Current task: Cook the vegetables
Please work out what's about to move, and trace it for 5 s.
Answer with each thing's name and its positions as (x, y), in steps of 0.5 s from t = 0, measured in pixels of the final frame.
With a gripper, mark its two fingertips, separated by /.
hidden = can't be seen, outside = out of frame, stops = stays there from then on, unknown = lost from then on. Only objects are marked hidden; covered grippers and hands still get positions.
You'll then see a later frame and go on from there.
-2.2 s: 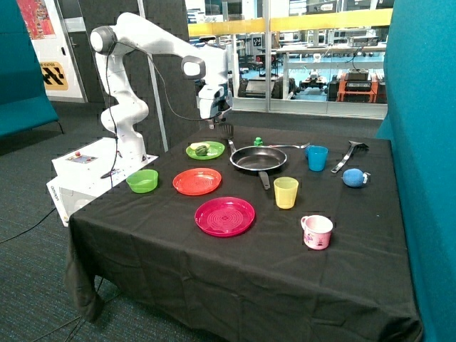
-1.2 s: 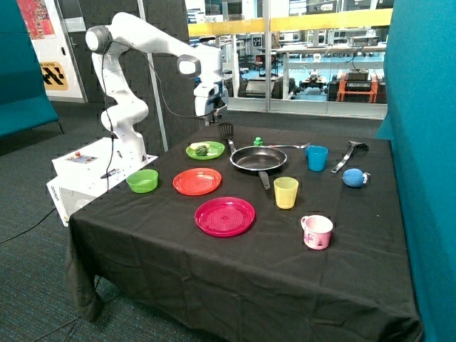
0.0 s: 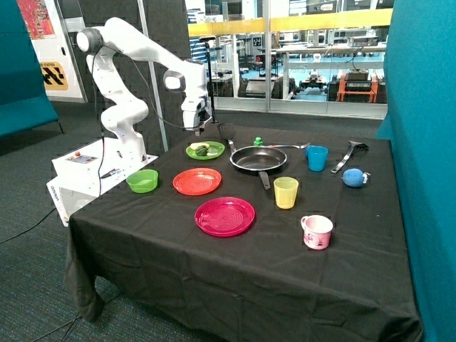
gripper: (200, 135)/(202, 133) (198, 139)/(200, 137) (197, 143)/(199, 140) (197, 145)/(202, 139) (200, 147)/(204, 141) (199, 151)/(204, 144) (199, 154)/(203, 147) stops

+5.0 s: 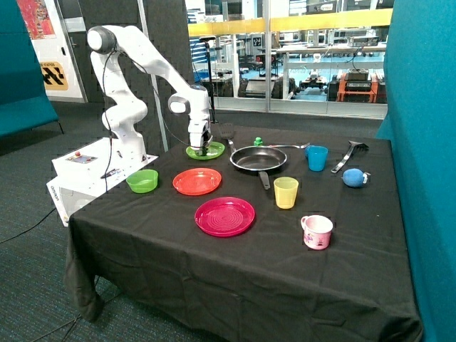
green toy broccoli: (202, 150) (203, 148) (205, 144) (214, 139) (227, 139) (241, 144) (250, 153) (254, 160) (253, 163) stops
gripper: (202, 154)/(204, 150) (203, 153)/(205, 150) (206, 146)/(208, 143) (216, 140)/(218, 136) (230, 139)/(232, 136) (243, 146)/(246, 142) (254, 155)/(257, 151) (256, 163)/(259, 159) (254, 166)/(257, 162) (252, 165)/(255, 161) (249, 166)/(254, 159)

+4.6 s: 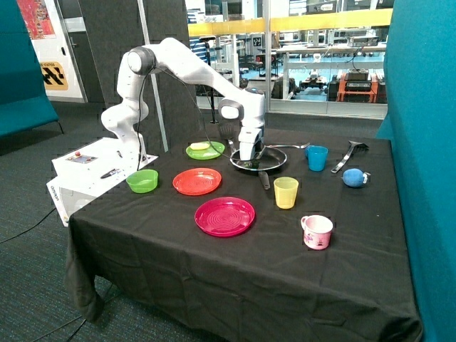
gripper: (251, 165)/(255, 161) (249, 165)/(253, 158) (243, 157)/(247, 150) (228, 149)/(232, 143) (213, 145)/(216, 140) (206, 143)/(208, 139) (204, 142)/(205, 139) (203, 143)/(204, 139) (204, 140)/(204, 137) (203, 142)/(204, 139) (203, 145)/(205, 141)

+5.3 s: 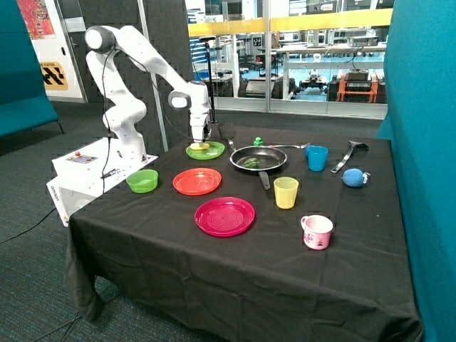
yellow toy corn: (199, 146) (199, 146) (199, 146) (199, 146) (199, 146) (201, 143) (203, 138) (209, 131) (222, 130) (234, 133) (242, 140)
gripper: (202, 147)/(204, 143) (201, 149)/(203, 146) (202, 151)/(203, 147) (202, 151)/(203, 147) (202, 150)/(203, 148) (203, 150)/(204, 147) (205, 143)/(206, 141) (211, 135)/(212, 133) (224, 134)/(225, 131) (237, 136)/(238, 134) (247, 142)/(249, 140)

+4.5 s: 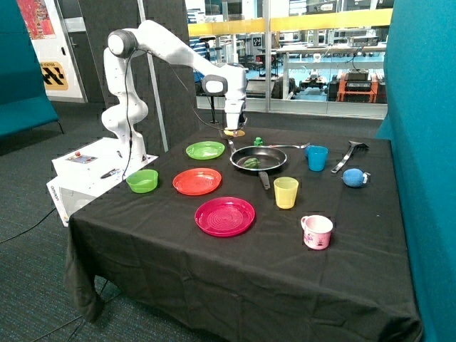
yellow toy corn: (234, 133) (242, 140) (250, 147) (256, 153) (255, 155) stops
gripper: (237, 136)/(238, 134) (247, 142)/(249, 140) (256, 152)/(258, 149) (259, 158)/(260, 155) (258, 160)/(259, 158) (256, 161)/(258, 158) (255, 161)/(257, 156) (253, 160)/(256, 153) (250, 154)/(253, 147) (244, 146)/(246, 141) (238, 140)/(240, 136)

